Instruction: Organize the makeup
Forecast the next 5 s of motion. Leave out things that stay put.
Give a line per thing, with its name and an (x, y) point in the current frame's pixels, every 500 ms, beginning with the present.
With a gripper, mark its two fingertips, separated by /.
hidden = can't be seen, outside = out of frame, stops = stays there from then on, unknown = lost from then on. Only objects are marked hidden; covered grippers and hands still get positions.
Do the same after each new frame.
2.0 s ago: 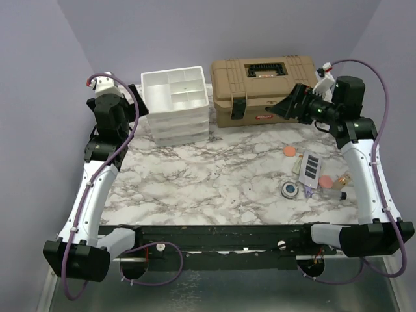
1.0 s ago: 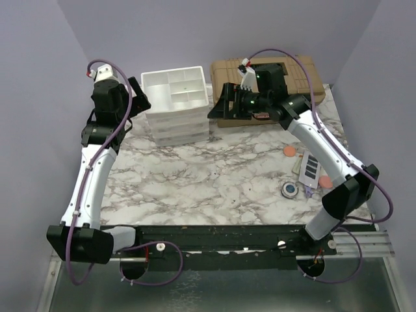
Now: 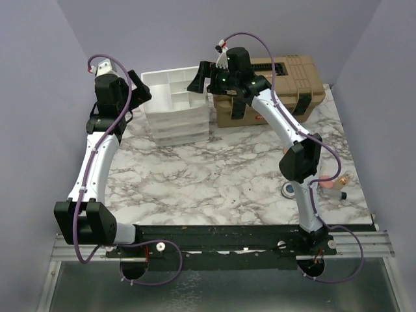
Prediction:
white drawer organizer: (176, 106) (176, 107) (172, 109) (180, 125) (186, 134) (188, 137) (188, 137) (188, 138) (188, 138) (187, 137) (181, 138)
clear plastic drawer: (179, 122) (179, 122) (176, 125) (186, 143) (193, 153) (196, 156) (196, 156) (197, 156) (205, 152) (205, 149) (202, 148)
robot's left gripper: (126, 98)/(146, 87) (130, 97)/(149, 86) (143, 108)/(160, 101) (153, 130)/(167, 123) (161, 146)/(175, 141) (127, 135)/(149, 127) (136, 110)/(159, 108) (152, 118)/(172, 119) (157, 135)/(174, 137) (153, 140)/(173, 141) (123, 137)/(148, 131)
robot's right gripper: (188, 89)/(204, 91) (187, 91)/(202, 92) (185, 98)/(199, 100) (191, 112)/(205, 112) (203, 124)/(219, 124) (231, 116)/(251, 122) (223, 157)/(235, 162) (206, 135)/(218, 138) (202, 137)/(214, 139) (208, 144)/(218, 144) (219, 145)/(231, 151)

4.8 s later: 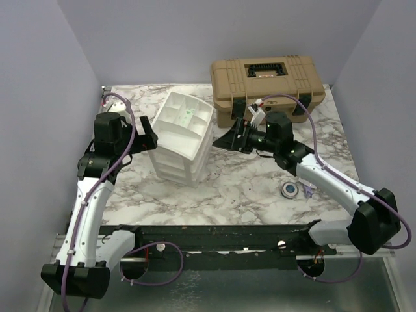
robot's left gripper: (132, 140)/(156, 136) (126, 125)/(150, 121) (143, 115)/(165, 115) (155, 121)/(174, 123) (160, 129)/(177, 130) (160, 130)/(177, 132) stops
robot's right gripper: (214, 144)/(225, 146) (226, 143)/(235, 151) (215, 135)/(217, 145) (208, 131)/(209, 143) (205, 131)/(204, 142) (209, 133)/(205, 144) (216, 137)/(211, 148) (223, 144)/(219, 155) (220, 134)/(217, 143) (218, 136)/(216, 147) (214, 135)/(212, 147)

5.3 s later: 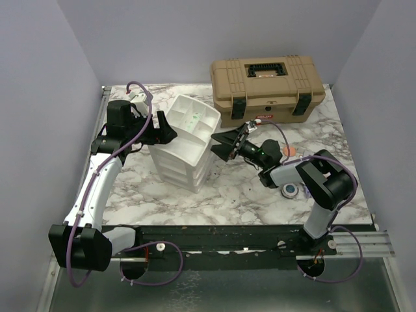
clear plastic drawer: (205, 151) (208, 153) (208, 153) (208, 153) (207, 153) (205, 152) (205, 152) (208, 153) (212, 153) (215, 153) (220, 155)
robot's right gripper: (211, 136)/(208, 147) (220, 141)/(215, 152) (227, 140)/(221, 149) (220, 139)/(216, 150) (215, 140)/(212, 151) (211, 138)/(207, 148) (210, 139)/(206, 148) (213, 142)/(210, 150) (220, 139)/(215, 147) (227, 143)/(222, 149) (239, 151)/(233, 157)

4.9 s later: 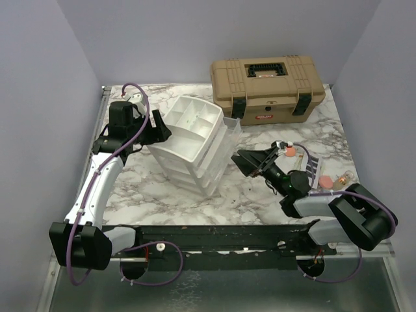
clear plastic drawer: (219, 153) (224, 160) stops
robot's left gripper: (154, 134)/(170, 132) (158, 132)/(174, 131) (157, 129)/(175, 129) (155, 130)/(174, 132) (154, 134)/(172, 138) (153, 134)/(172, 137) (152, 134)/(171, 138) (148, 133)/(170, 137) stops
robot's right gripper: (238, 150)/(232, 156) (250, 143)/(245, 147) (240, 135)/(255, 147) (230, 149)/(249, 157) (235, 159)/(258, 164) (238, 156)/(261, 160) (242, 144)/(266, 148) (289, 151)/(314, 159) (303, 151)/(326, 161) (345, 137)/(367, 155) (308, 147)/(327, 161)

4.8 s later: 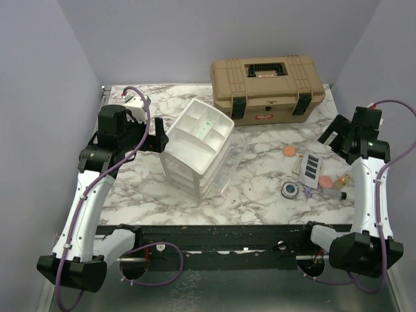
white card of black hairpins: (311, 169) (311, 169) (306, 167) (297, 165) (291, 164) (291, 164) (291, 164) (291, 164) (291, 164) (291, 161) (291, 160)
robot's right gripper: (323, 141)/(345, 155) (297, 157)/(316, 168) (286, 164)/(305, 173) (265, 149)/(285, 155) (294, 170)/(309, 176) (301, 181)/(315, 186) (302, 177)/(313, 182) (301, 183)/(311, 187) (302, 184)/(309, 187) (303, 184)/(306, 185) (306, 172)/(308, 173)

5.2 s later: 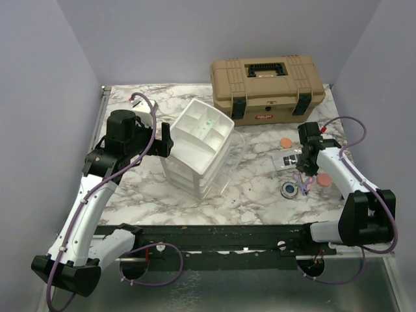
purple eyelash curler: (303, 183) (303, 184) (303, 184) (302, 184) (302, 183) (302, 179) (280, 155) (239, 142) (223, 148) (223, 158) (226, 164)
robot's right gripper: (305, 172)/(308, 174) (301, 180)/(309, 184) (304, 180)/(312, 184) (303, 181)/(309, 185) (305, 183)/(305, 183) (307, 176)/(307, 176) (293, 158)/(293, 158) (238, 140)/(238, 140) (224, 147)/(224, 147) (222, 155)/(225, 146) (227, 146)/(234, 134)

